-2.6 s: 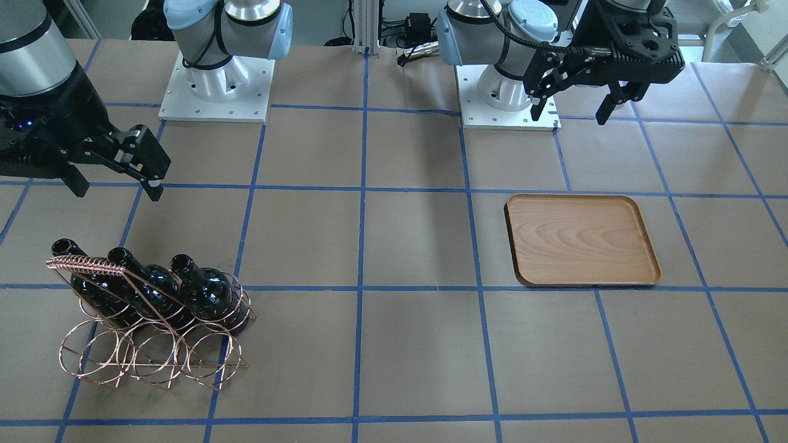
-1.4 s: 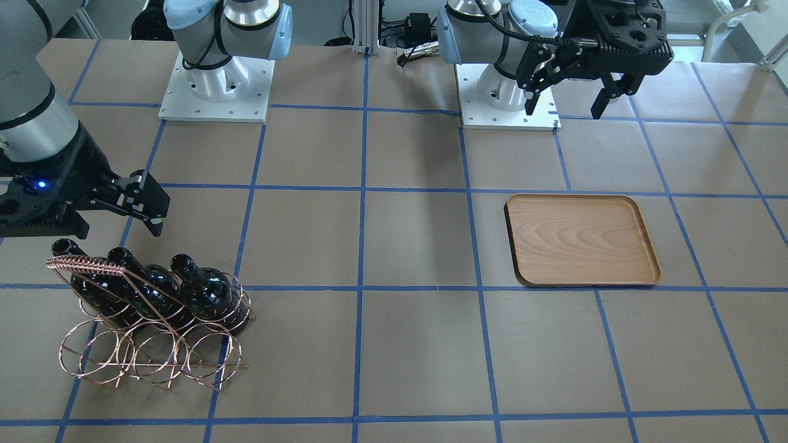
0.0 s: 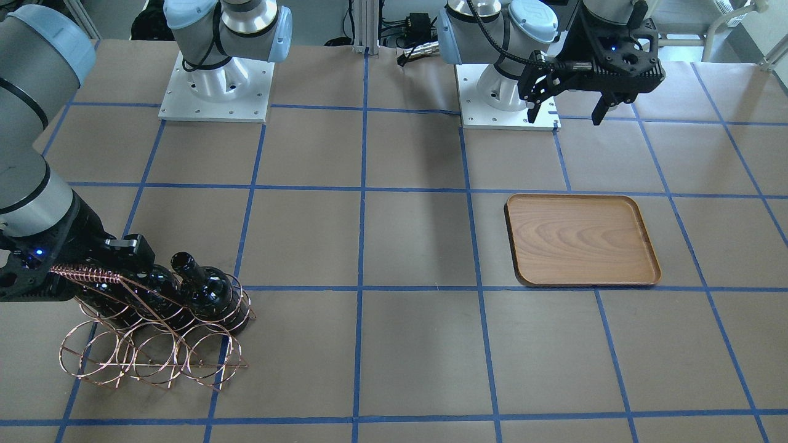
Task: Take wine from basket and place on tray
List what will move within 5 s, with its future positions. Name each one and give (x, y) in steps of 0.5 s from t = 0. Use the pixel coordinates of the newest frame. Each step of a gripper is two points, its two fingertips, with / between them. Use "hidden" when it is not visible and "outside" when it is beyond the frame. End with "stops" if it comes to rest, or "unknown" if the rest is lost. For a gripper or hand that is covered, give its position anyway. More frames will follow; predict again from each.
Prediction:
dark wine bottle: (154, 293) (154, 293) (154, 293) (154, 293) (154, 293) (140, 269) (120, 238) (180, 219) (265, 205) (324, 202) (355, 210)
robot's right gripper: (142, 271)/(92, 271) (138, 271)/(101, 272) (141, 266)/(105, 266) (146, 261)/(113, 261) (145, 256)/(120, 257) (133, 244)/(110, 244) (105, 199)/(78, 199) (138, 142)/(112, 141) (267, 143)/(245, 141) (348, 159)/(329, 157) (390, 172)/(373, 172)

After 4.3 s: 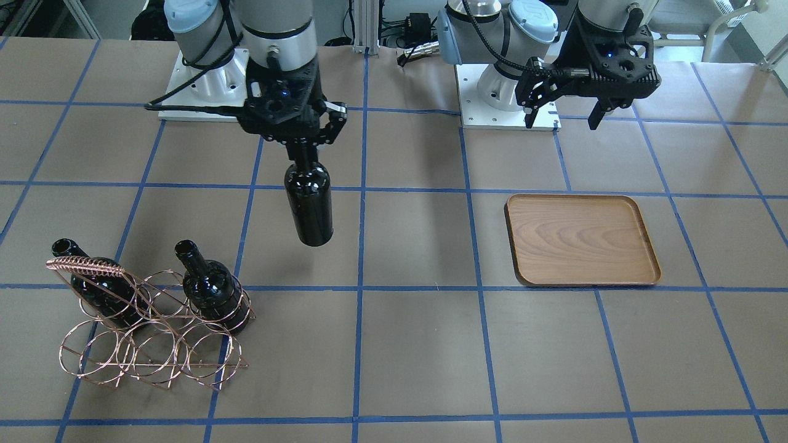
dark wine bottle: (309, 198) (340, 206) (372, 214) (398, 220) stops
robot's left gripper: (589, 124)/(531, 122) (589, 124)/(531, 121) (590, 124)/(532, 122) (590, 125)/(532, 123) (590, 126)/(532, 123) (590, 126)/(532, 123) (590, 126)/(532, 124) (586, 129)/(529, 126) (542, 120)/(483, 114) (463, 146)/(406, 136) (439, 174)/(388, 165)
robot's right gripper: (311, 152)/(291, 150) (376, 167)/(357, 166) (398, 172)/(381, 172) (403, 173)/(385, 173) (414, 166)/(365, 166) (337, 160)/(277, 156) (230, 170)/(163, 163) (207, 160)/(138, 151) stops

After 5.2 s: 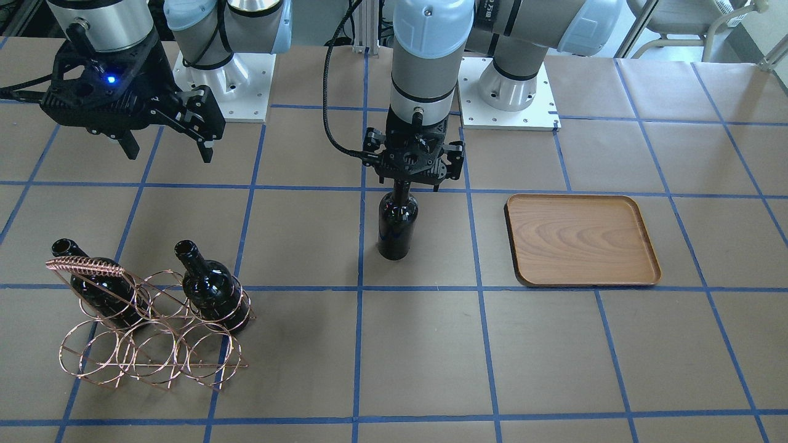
dark wine bottle: (398, 220) (398, 220) (399, 221) (401, 222) (403, 222) (444, 223) (531, 224) (603, 223) (609, 219) (615, 214) (618, 213)
robot's left gripper: (437, 178)/(390, 169) (434, 178)/(392, 171) (429, 179)/(394, 173) (425, 182)/(397, 176) (419, 183)/(402, 180) (439, 175)/(419, 171) (537, 178)/(515, 175) (662, 185)/(639, 182) (708, 177)/(688, 173) (681, 177)/(662, 174) (665, 185)/(647, 183)

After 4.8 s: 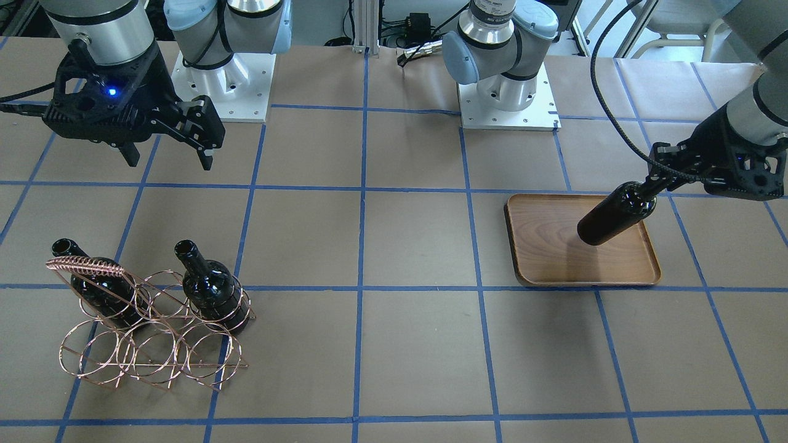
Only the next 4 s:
dark wine bottle: (619, 212) (614, 216) (609, 220) (605, 214) stops
robot's left gripper: (669, 182)/(651, 179) (660, 189)/(643, 187) (656, 192)/(639, 191) (650, 192)/(633, 191) (676, 175)/(633, 173) (687, 136)/(633, 141) (616, 130)/(556, 137) (536, 134)/(476, 138) (514, 136)/(455, 138)

